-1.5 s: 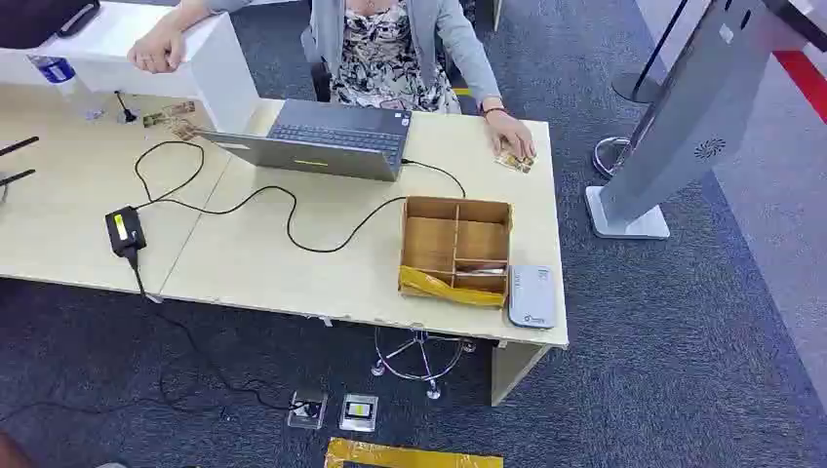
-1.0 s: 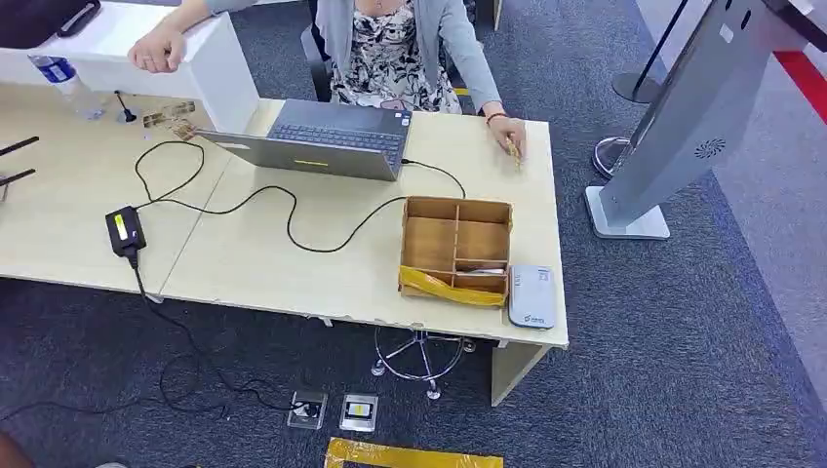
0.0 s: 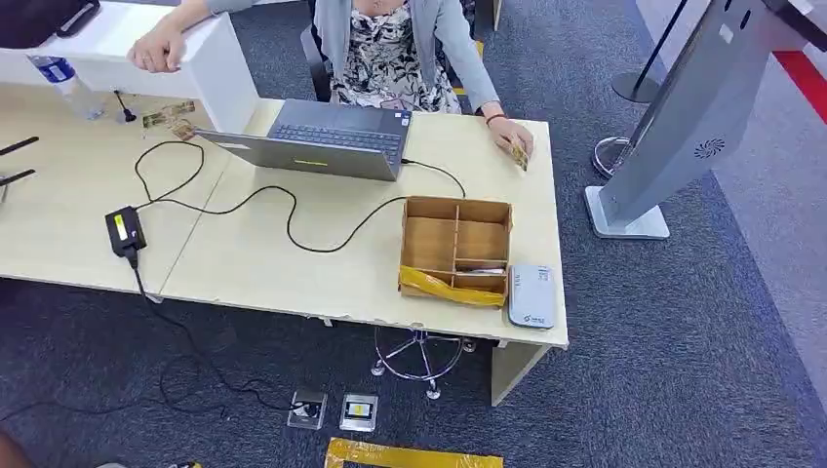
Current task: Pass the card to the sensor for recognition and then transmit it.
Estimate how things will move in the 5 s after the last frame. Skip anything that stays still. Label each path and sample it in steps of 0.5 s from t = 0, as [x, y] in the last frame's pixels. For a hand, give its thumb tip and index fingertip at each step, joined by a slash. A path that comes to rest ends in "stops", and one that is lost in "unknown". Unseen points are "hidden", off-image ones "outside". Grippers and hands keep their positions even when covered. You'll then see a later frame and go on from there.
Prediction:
gold patterned card: [518, 155] [547, 150] [576, 145] [605, 178] [596, 192] [596, 198] [606, 192] [605, 202] [596, 225] [587, 247] [580, 264]
human hand on the right: [509, 150]/[525, 159] [544, 142]/[545, 151] [578, 134]/[566, 144] [601, 167]/[585, 176] [595, 179]/[582, 194] [595, 184]/[580, 193] [602, 182]/[587, 190] [578, 174]/[570, 193] [504, 141]/[499, 156] [429, 108]/[429, 119] [398, 94]/[401, 105]
five-fingered robot hand: outside outside [729, 264]/[808, 230] [644, 234]/[699, 188] [611, 208]/[655, 148] [600, 206]/[632, 151] [605, 204]/[617, 178] [610, 208]/[617, 194] [599, 228]/[605, 215] [588, 248]/[594, 235] [581, 264]/[586, 252]

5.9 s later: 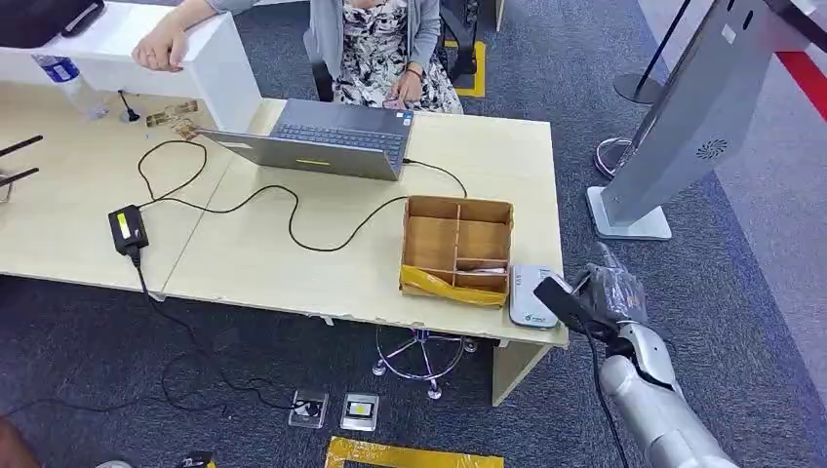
gold patterned card: [571, 290] [567, 256] [540, 270] [532, 276] [535, 276] [542, 273] [558, 273] [575, 278] [575, 270] [568, 227] [561, 183]
human hand on the right: [395, 93]/[401, 106] [397, 93]/[401, 105] [397, 93]/[401, 105] [401, 93]/[409, 107] [405, 95]/[415, 108] [407, 96]/[416, 109] [432, 93]/[443, 100] [442, 78]/[447, 91] [485, 114]/[486, 127] [512, 133]/[510, 147] [539, 153]/[533, 167]
five-fingered robot hand: [571, 288]/[578, 278] [569, 255]/[575, 242] [540, 269]/[545, 256] [532, 274]/[537, 261] [535, 274]/[541, 261] [542, 271]/[548, 259] [560, 274]/[566, 262] [576, 279]/[581, 268] [576, 270]/[581, 260] [571, 229]/[575, 217] [566, 187]/[569, 174]

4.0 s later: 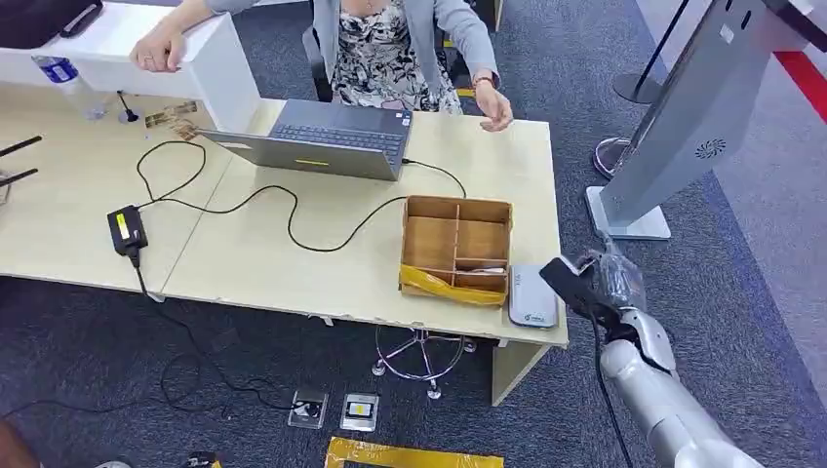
gold patterned card: [575, 270] [568, 227] [561, 183] [560, 163] [499, 153] [513, 155] [509, 152] stops
human hand on the right: [485, 114]/[486, 127] [512, 133]/[510, 147] [539, 153]/[533, 167] [549, 158]/[538, 171] [492, 140]/[503, 143] [499, 146]/[510, 145] [497, 143]/[516, 146] [500, 143]/[516, 148] [497, 149]/[513, 157] [494, 153]/[510, 162] [493, 153]/[506, 161]
five-fingered robot hand: [576, 270]/[581, 260] [571, 229]/[575, 217] [566, 187]/[569, 174] [570, 180]/[570, 145] [572, 187]/[585, 124] [581, 213]/[596, 150] [562, 243]/[585, 169] [519, 282]/[537, 205] [496, 296]/[516, 216] [478, 302]/[497, 222] [470, 302]/[484, 226]

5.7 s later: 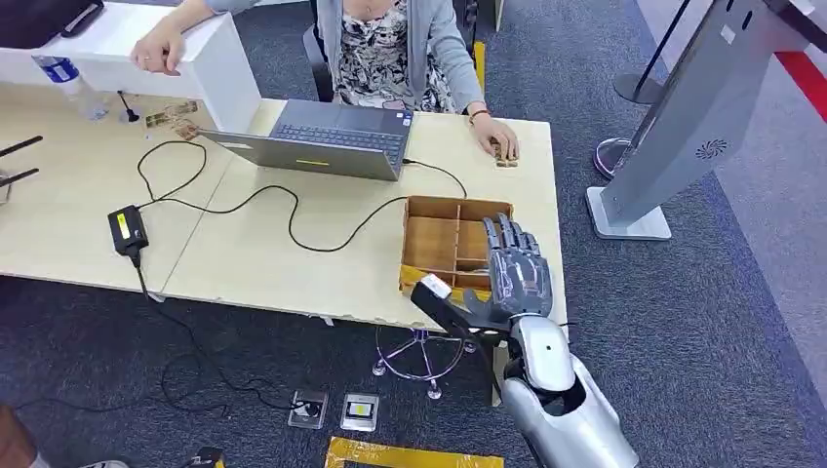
small tan card: [483, 271] [483, 271] hidden hidden hidden hidden hidden [477, 234] [491, 156] [496, 131] [479, 131]
human hand on the left: [171, 70]/[159, 71] [171, 70]/[159, 71] [171, 72]/[161, 75] [170, 66]/[150, 83] [167, 66]/[142, 96] [159, 75]/[135, 105] [153, 77]/[132, 109] [151, 79]/[138, 112] stops
human hand on the right: [492, 153]/[505, 159] [492, 153]/[506, 159] [492, 153]/[507, 159] [494, 154]/[511, 159] [496, 156]/[521, 160] [497, 158]/[531, 159] [498, 159]/[532, 158] [497, 158]/[531, 158] [480, 144]/[502, 151] [455, 127]/[459, 141] [453, 126]/[458, 139]
five-fingered robot hand: [468, 292]/[486, 219] [465, 291]/[485, 220] [454, 293]/[476, 225] [451, 298]/[473, 231] [454, 299]/[473, 240] [457, 287]/[465, 258] [461, 267]/[464, 250] [467, 238]/[469, 221] [484, 159]/[482, 142] [491, 135]/[488, 116] [492, 140]/[488, 111]

